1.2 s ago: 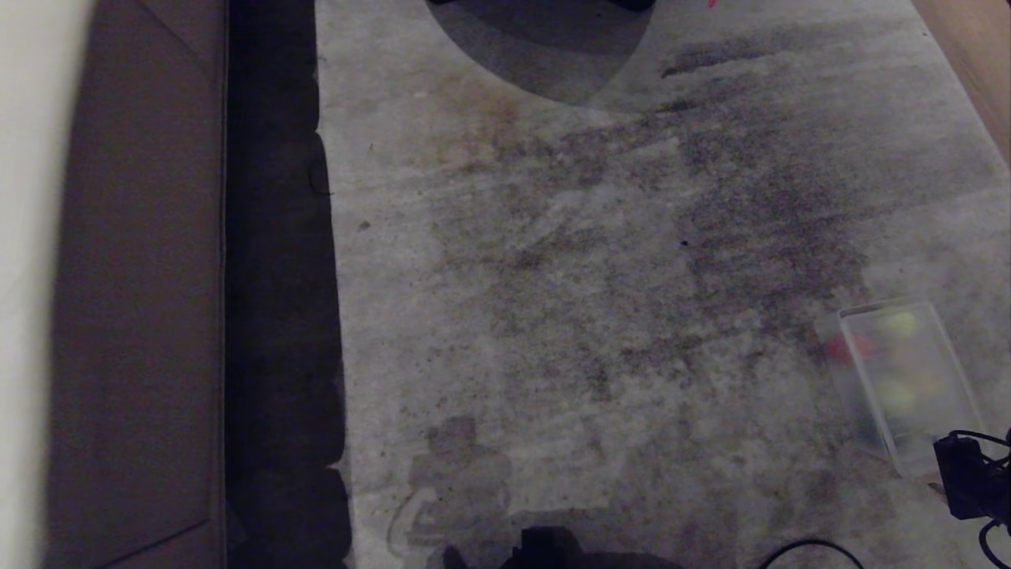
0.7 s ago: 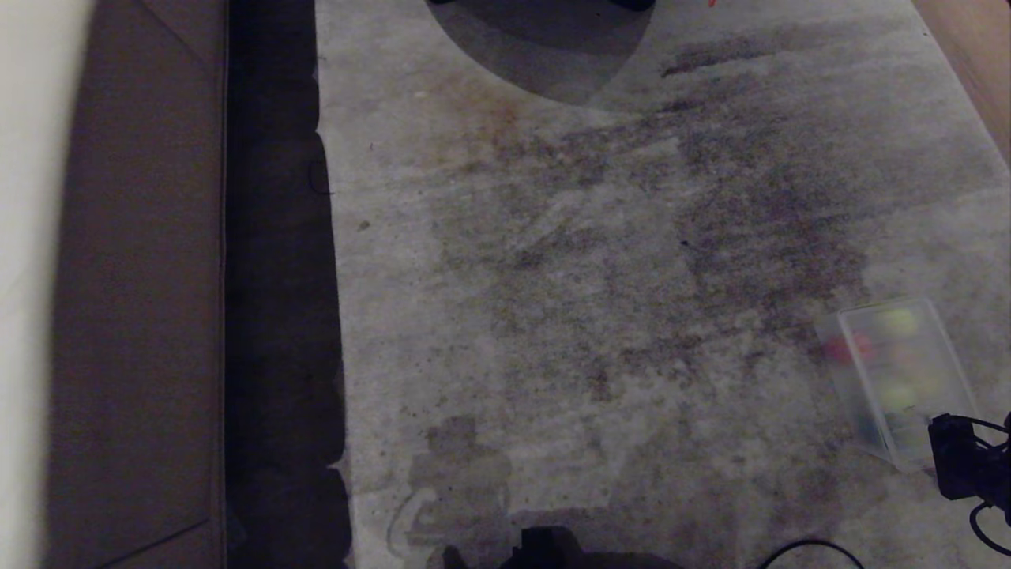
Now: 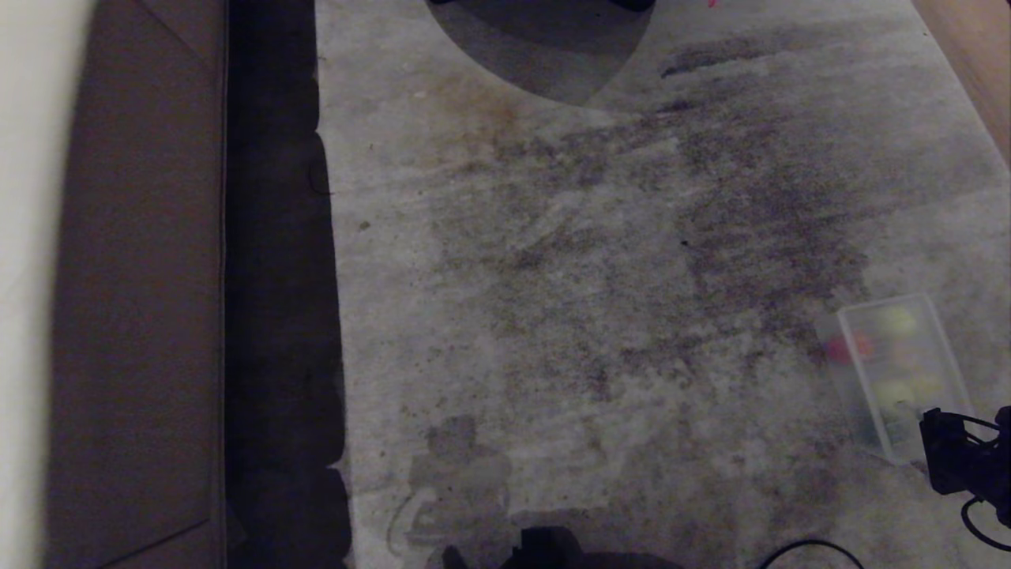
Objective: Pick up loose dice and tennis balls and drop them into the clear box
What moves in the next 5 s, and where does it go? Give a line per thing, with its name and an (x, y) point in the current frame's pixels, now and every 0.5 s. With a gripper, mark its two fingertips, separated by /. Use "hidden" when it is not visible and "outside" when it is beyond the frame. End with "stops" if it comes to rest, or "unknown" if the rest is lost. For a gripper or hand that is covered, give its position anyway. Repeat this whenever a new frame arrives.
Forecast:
clear plastic box with balls and dice: (897, 378) (897, 378) (897, 378) (897, 378) (897, 378) (897, 378) (897, 378) (897, 378) (891, 383) (875, 399) (861, 416)
robot's right gripper: (899, 405)/(914, 461) (924, 412)/(942, 473) (956, 396)/(968, 423) (923, 474)/(925, 474) (952, 552)/(954, 552) outside outside stops

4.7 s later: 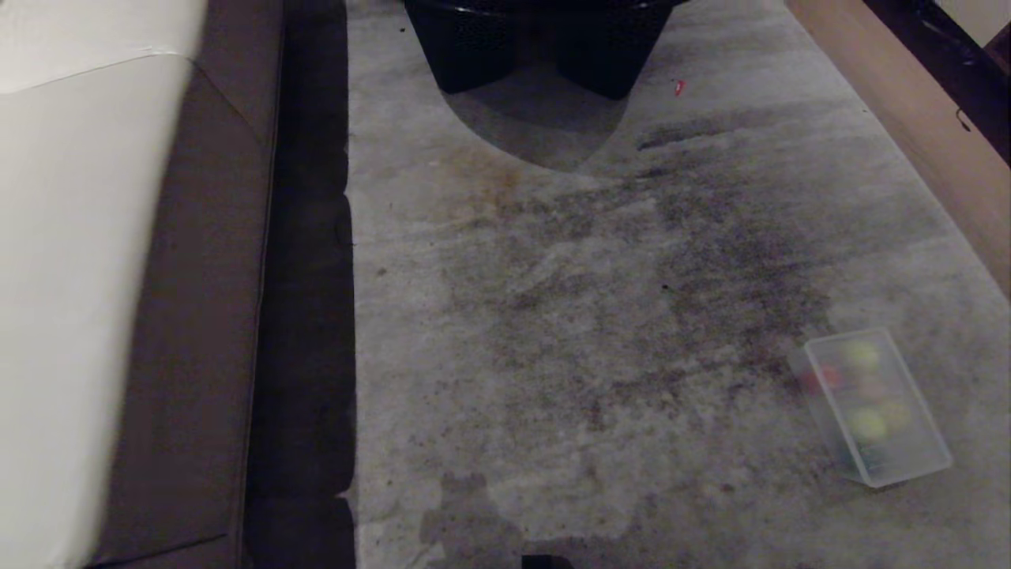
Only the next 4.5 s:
clear plastic box with balls and dice: (867, 406) (855, 424) (844, 442) (835, 463) (830, 482) (826, 505) (824, 521) (821, 536) stops

